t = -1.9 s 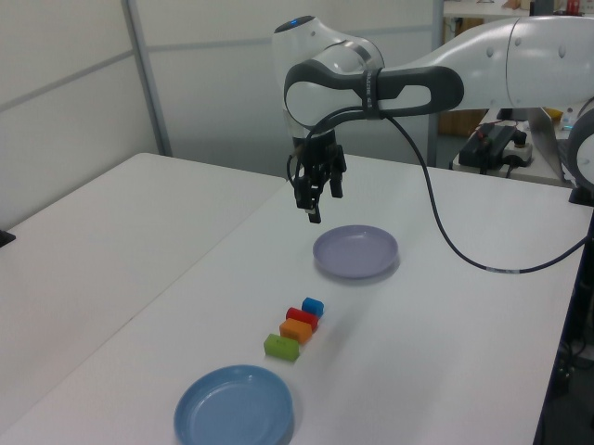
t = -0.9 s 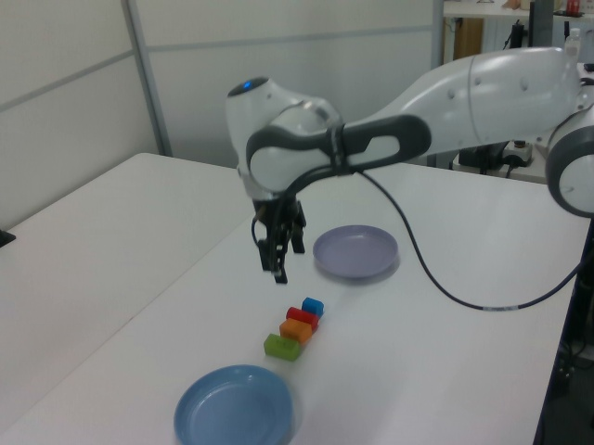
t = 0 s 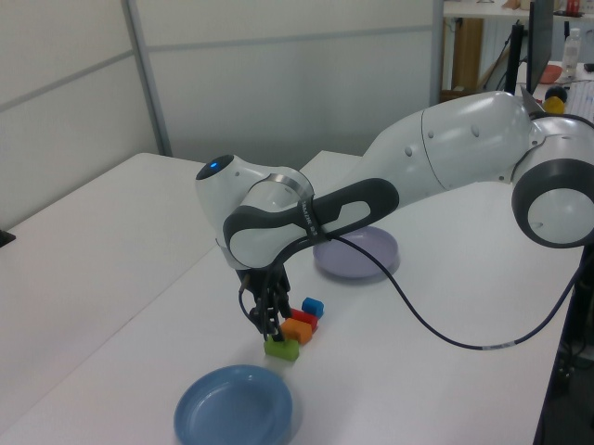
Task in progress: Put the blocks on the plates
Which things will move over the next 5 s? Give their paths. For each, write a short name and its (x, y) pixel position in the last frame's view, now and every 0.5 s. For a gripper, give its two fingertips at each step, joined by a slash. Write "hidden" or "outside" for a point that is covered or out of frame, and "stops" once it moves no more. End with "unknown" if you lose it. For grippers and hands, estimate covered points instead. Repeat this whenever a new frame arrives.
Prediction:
green block: (281, 348) (281, 348) (281, 348) (272, 343) (256, 334) (239, 393) (235, 411) stops
gripper: (288, 317)/(281, 339) (285, 329)/(278, 353) (283, 337)/(276, 361) (280, 343)/(277, 355) (255, 330)/(252, 343) (239, 388)/(237, 403) (235, 403)/(231, 420) (241, 347)/(228, 388) (288, 289)/(271, 320) (302, 303)/(289, 327) (305, 307)/(293, 331)

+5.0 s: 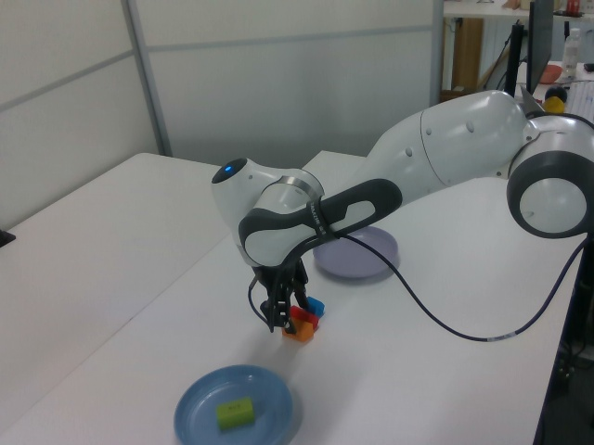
orange block: (298, 330) (298, 330) (297, 331) (295, 333) (293, 337) (270, 336) (242, 344) (223, 385) (226, 390) stops
small blue block: (314, 306) (314, 306) (314, 306) (322, 301) (328, 297) stops
gripper: (305, 307)/(293, 331) (307, 311)/(295, 336) (301, 315)/(290, 340) (301, 322)/(290, 348) (300, 330)/(293, 351) (288, 320)/(283, 332) (245, 343)/(241, 357) (228, 385)/(224, 400) (234, 362)/(225, 390) (269, 293)/(252, 329) (312, 285)/(295, 316)

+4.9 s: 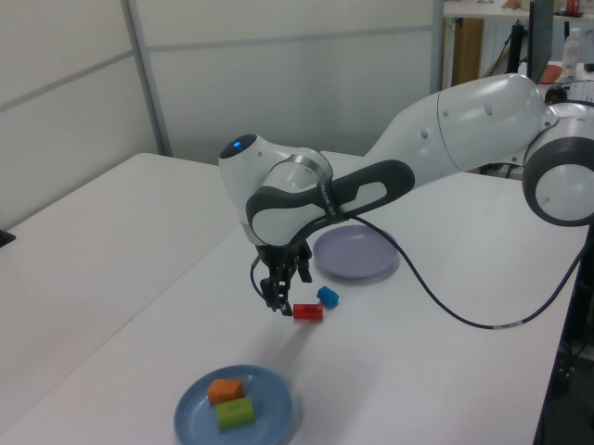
red cylinder block: (308, 312) (309, 311) (309, 314) (306, 298) (318, 262) (342, 250) (342, 256) stops
gripper: (308, 283)/(290, 314) (320, 294)/(305, 326) (319, 305)/(312, 325) (312, 302)/(308, 313) (333, 251)/(327, 261) (353, 254)/(346, 263) (354, 245)/(342, 262) (341, 238)/(320, 262) (332, 268)/(305, 292) (338, 286)/(315, 311) (332, 293)/(321, 305)

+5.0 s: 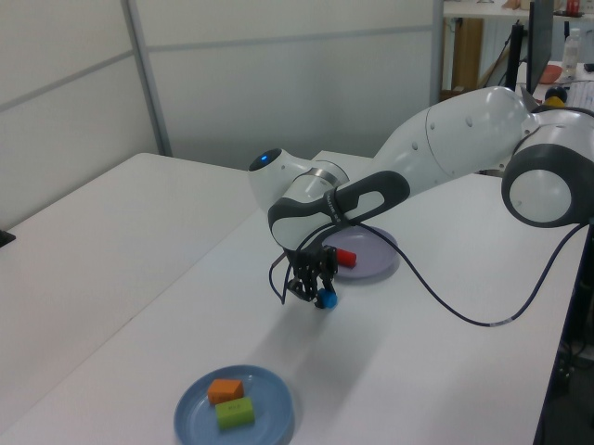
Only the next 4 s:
red cylinder block: (343, 258) (343, 258) (343, 256) (344, 253) (350, 251) stops
small blue block: (327, 298) (316, 264) (329, 252) (334, 261) stops
gripper: (332, 293)/(321, 305) (322, 259)/(311, 269) (334, 250)/(323, 259) (338, 255)/(327, 265) (348, 237)/(324, 258) (341, 216)/(315, 237) (334, 198)/(306, 220) (320, 213)/(293, 236) (316, 224)/(290, 249)

